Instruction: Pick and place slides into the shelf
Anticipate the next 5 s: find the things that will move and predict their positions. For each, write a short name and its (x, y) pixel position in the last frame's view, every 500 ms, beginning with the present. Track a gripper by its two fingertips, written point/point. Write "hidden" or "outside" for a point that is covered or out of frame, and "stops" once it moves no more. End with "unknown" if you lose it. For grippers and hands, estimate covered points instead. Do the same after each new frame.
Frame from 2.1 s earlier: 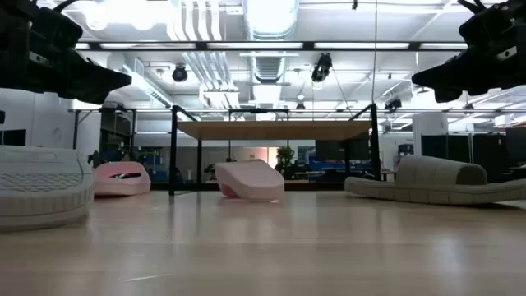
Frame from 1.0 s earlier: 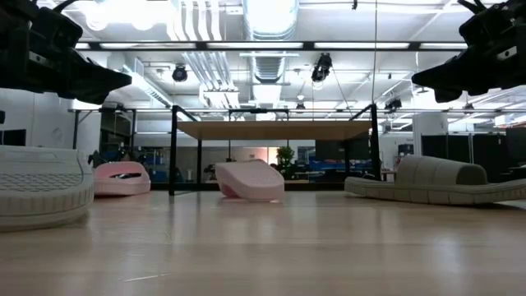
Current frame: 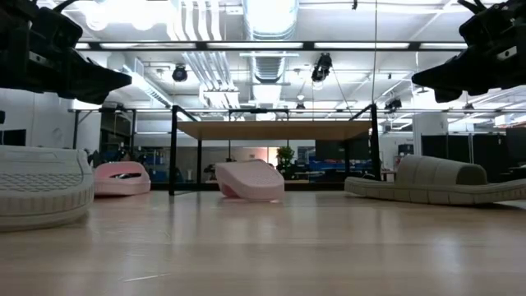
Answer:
robot's left gripper: (128, 88)/(128, 88) (128, 88)/(128, 88) (128, 88)/(128, 88) (128, 88)/(128, 88) (131, 76)/(131, 76) (136, 55)/(135, 55) (136, 35)/(131, 27) (140, 43)/(135, 36) (141, 46)/(137, 39) stops
robot's right gripper: (412, 80)/(412, 80) (412, 80)/(412, 80) (412, 80)/(412, 80) (412, 80)/(412, 80) (410, 67)/(410, 67) (409, 33)/(408, 34) (406, 27)/(398, 37) (443, 35)/(425, 49) (450, 74)/(428, 80) (473, 123)/(443, 122) (464, 154)/(438, 144)

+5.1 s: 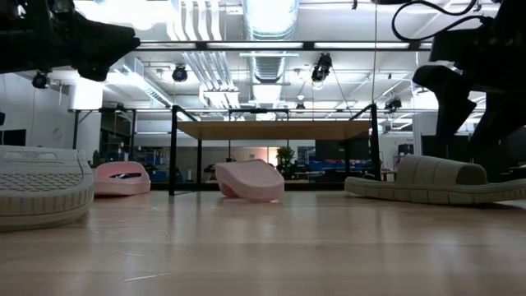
grey slide sandal: (437, 183) (436, 183) (431, 182) (424, 178) (405, 153) (353, 72) (308, 10) (297, 4) stops
robot's left gripper: (142, 49)/(138, 42) (144, 52)/(140, 46) (145, 55)/(140, 48) (145, 56)/(141, 50) (146, 57)/(141, 51) (144, 51)/(138, 44) (147, 35)/(136, 27) (179, 18)/(163, 0) (228, 13)/outside (243, 10)/(239, 2) (240, 2)/(239, 1)
robot's right gripper: (465, 156)/(439, 146) (460, 176)/(436, 160) (444, 180)/(428, 163) (440, 171)/(439, 170) (414, 133)/(414, 133) (378, 30)/(378, 30) outside outside stops

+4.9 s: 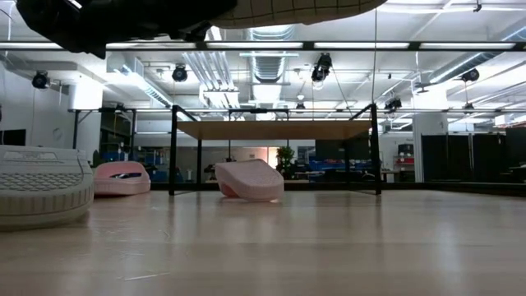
grey slide sandal: (297, 3) (282, 4) (252, 23) (265, 39) (291, 55) (312, 62) (323, 56) (327, 52) stops
robot's left gripper: (240, 1)/outside (225, 1)/(224, 0) (203, 19)/(203, 19) (219, 55)/(220, 56) (258, 56)/(259, 58) (287, 53)/(287, 56) (296, 49)/(295, 52) (298, 42)/(298, 45) stops
robot's right gripper: outside outside outside outside outside (342, 9)/(345, 5) (345, 29)/(349, 21) (334, 43)/(338, 32) (338, 47)/(342, 36) (339, 44)/(340, 42) (340, 43)/(340, 43)

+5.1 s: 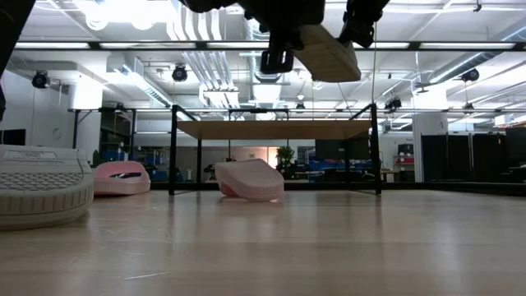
grey slide sandal: (328, 54) (333, 53) (324, 50) (303, 38) (283, 40) (279, 48) (279, 52) (280, 52) (278, 50) (277, 49) (242, 62)
robot's left gripper: (300, 35)/(299, 45) (291, 35)/(290, 54) (254, 15)/(257, 31) outside/(244, 7) (251, 6)/(253, 17) (263, 19)/(266, 35) (265, 23)/(268, 37) (267, 27)/(268, 36) (267, 25)/(268, 39) (266, 32)/(266, 35) (240, 50)/(240, 52)
robot's right gripper: (340, 43)/(340, 42) (341, 41)/(341, 41) (331, 43)/(331, 43) (309, 26)/(309, 26) (293, 32)/(293, 32) (291, 37)/(291, 37) (291, 43)/(291, 42) (290, 42)/(290, 42) (287, 40)/(287, 40) (287, 39)/(287, 39) (293, 28)/(298, 21)

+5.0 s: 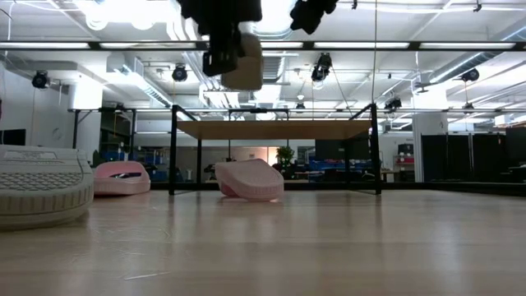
grey slide sandal: (242, 62) (228, 99) (223, 103) (218, 108) (214, 112) stops
robot's left gripper: (240, 50)/(240, 52) (226, 84)/(226, 87) (217, 90)/(217, 93) (216, 102)/(215, 112) (210, 107)/(207, 122) (202, 84)/(199, 95) (210, 74)/(211, 87) (218, 97)/(218, 110) (217, 102)/(217, 108) (215, 105)/(215, 105) (213, 102)/(213, 102)
robot's right gripper: (293, 28)/(298, 21) (303, 13)/(310, 8) (303, 13)/(309, 8) (304, 15)/(310, 10) (304, 15)/(310, 10) (305, 17)/(311, 12) (306, 19)/(311, 14) (307, 21)/(312, 16) stops

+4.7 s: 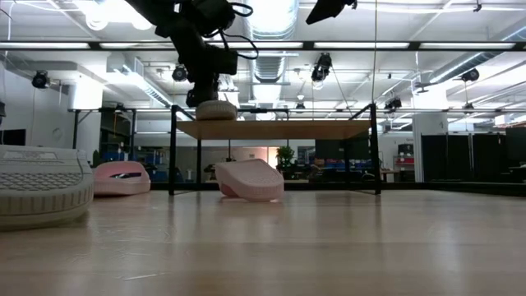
grey slide sandal: (216, 112) (214, 111) (209, 106) (207, 108) (206, 109) stops
robot's left gripper: (214, 103)/(214, 103) (212, 101)/(212, 101) (205, 96)/(205, 96) (207, 95)/(207, 95) (206, 95)/(205, 99) (209, 85)/(205, 95) (215, 69)/(215, 77) (197, 43)/(196, 35) (146, 78)/(146, 68) (139, 62)/(139, 50) (76, 110)/(78, 103)
robot's right gripper: (308, 23)/(313, 18) (308, 23)/(313, 18) (308, 23)/(313, 18) (308, 23)/(313, 18) (308, 23)/(313, 18) (308, 23)/(313, 18) (308, 23)/(313, 18) (308, 23)/(313, 18) (306, 28)/(311, 24) (289, 26)/(287, 28) (291, 42)/(288, 43)

